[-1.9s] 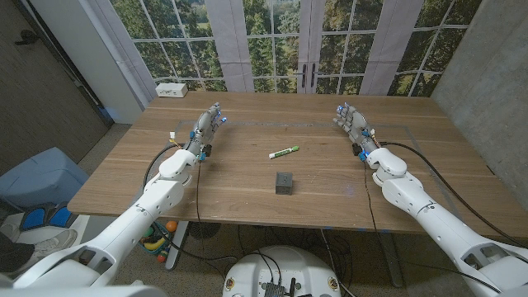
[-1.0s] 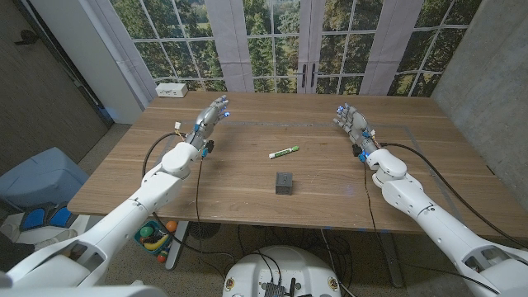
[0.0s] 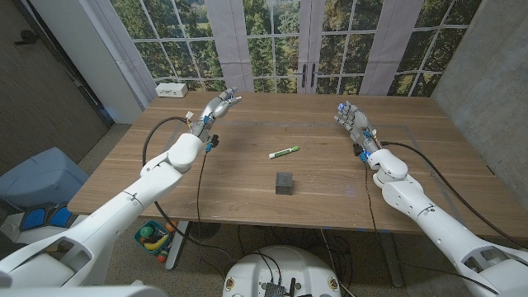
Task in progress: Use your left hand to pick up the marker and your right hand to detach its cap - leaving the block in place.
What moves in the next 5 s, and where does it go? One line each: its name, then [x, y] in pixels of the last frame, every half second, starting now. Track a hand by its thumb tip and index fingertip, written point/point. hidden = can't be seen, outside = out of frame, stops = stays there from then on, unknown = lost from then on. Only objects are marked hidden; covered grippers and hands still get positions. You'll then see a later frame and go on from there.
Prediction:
left robot hand: [241, 98]/[236, 88] [249, 100]/[244, 88] [257, 103]/[253, 92] [264, 108]/[260, 96] [270, 113]/[267, 101] [276, 118]/[273, 106] [277, 125]/[276, 114] [274, 131]/[274, 122] [273, 136]/[273, 129] [272, 140]/[272, 134] [273, 144]/[273, 138]

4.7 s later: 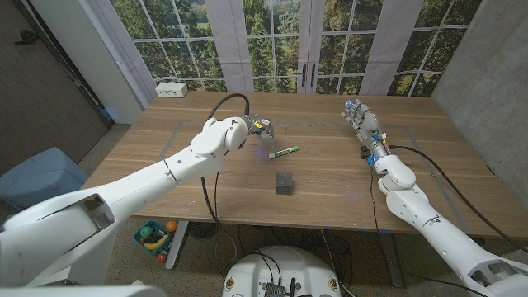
white and green marker: [282, 153] [282, 153] [282, 153] [282, 153] [282, 152] [282, 152] [282, 152] [281, 152] [280, 151] [279, 146] [278, 136]
green marker cap: [295, 148] [295, 148] [295, 148] [295, 148] [295, 148] [295, 148] [295, 149] [293, 153] [292, 152] [291, 148] [290, 137]
left robot hand: [272, 141]/[272, 135] [273, 146]/[274, 139] [274, 153]/[276, 144] [275, 156]/[277, 147] [274, 157]/[277, 148] [274, 157]/[276, 148] [273, 157]/[276, 149] [271, 155]/[274, 149] [270, 153]/[272, 147] [269, 149]/[270, 142] [267, 138]/[268, 132]

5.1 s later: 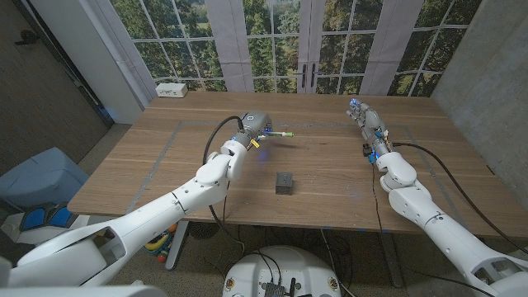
white and green marker: [277, 134] [274, 125] [272, 116] [271, 112] stops
green marker cap: [290, 134] [287, 124] [284, 113] [283, 109] [283, 108] [283, 109] [284, 109] [284, 108] stops
left robot hand: [266, 136]/[268, 130] [264, 129]/[264, 122] [262, 122]/[261, 114] [260, 117]/[259, 110] [260, 116]/[259, 108] [261, 116]/[260, 108] [262, 116]/[261, 108] [263, 117]/[261, 110] [263, 117]/[262, 111] stops
right robot hand: [347, 112]/[353, 101] [345, 110]/[350, 99] [342, 108]/[346, 96] [338, 106]/[341, 94] [335, 104]/[336, 93] [330, 103]/[329, 91] [320, 98]/[323, 91] [312, 101]/[316, 91] [307, 104]/[312, 93] [303, 106]/[307, 94] [299, 107]/[302, 94]

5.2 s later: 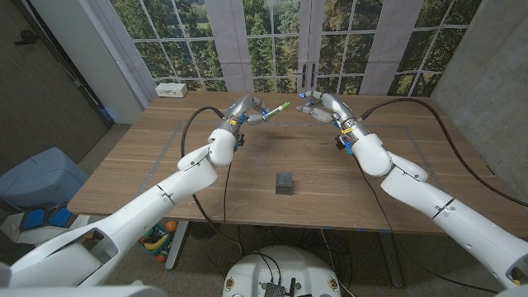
right robot hand: [297, 108]/[300, 95] [294, 108]/[296, 96] [291, 109]/[292, 97] [290, 111]/[288, 101] [291, 111]/[287, 101] [291, 111]/[287, 105] [292, 110]/[287, 105] [294, 109]/[289, 104] [298, 107]/[292, 103] stops

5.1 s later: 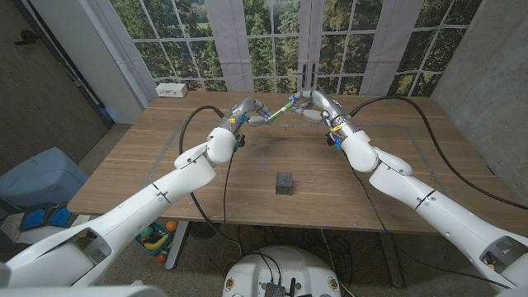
green marker cap: [289, 105] [288, 104] [287, 102] [287, 102] [290, 106] [289, 107] [289, 107] [290, 106] [297, 105] [309, 102] [310, 102]
right robot hand: [294, 109]/[291, 100] [293, 109]/[289, 98] [291, 108]/[287, 96] [290, 108]/[285, 94] [290, 110]/[285, 99] [290, 111]/[285, 105] [292, 110]/[286, 105] [293, 109]/[288, 104] [300, 106]/[295, 101] [310, 104]/[304, 99] [312, 104]/[306, 98]

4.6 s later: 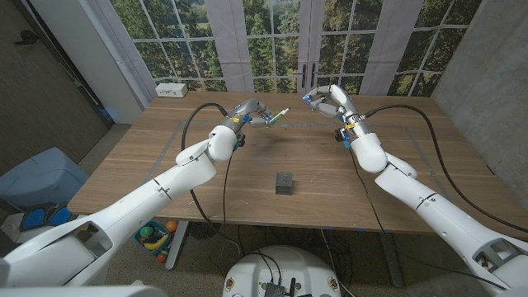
white and green marker: [279, 116] [279, 116] [276, 116] [270, 122] [265, 128] [260, 133] [259, 136] stops
green marker cap: [309, 102] [310, 102] [314, 102] [315, 110] [316, 117] [318, 124] [319, 129] [320, 134] [322, 137] [321, 139] [315, 143]
left robot hand: [271, 123]/[269, 116] [271, 122]/[269, 116] [266, 123]/[265, 117] [261, 128]/[260, 122] [255, 132]/[256, 127] [250, 137]/[252, 131] [249, 140]/[251, 134] [248, 143]/[250, 136] [248, 145]/[249, 139] [248, 144]/[250, 136] [251, 143]/[252, 130]
right robot hand: [311, 104]/[305, 99] [312, 104]/[306, 98] [315, 106]/[309, 100] [316, 112]/[311, 107] [318, 119]/[313, 115] [319, 126]/[315, 121] [319, 131]/[317, 126] [320, 135]/[318, 131] [322, 139]/[320, 134] [319, 141]/[319, 133] [317, 141]/[320, 128]

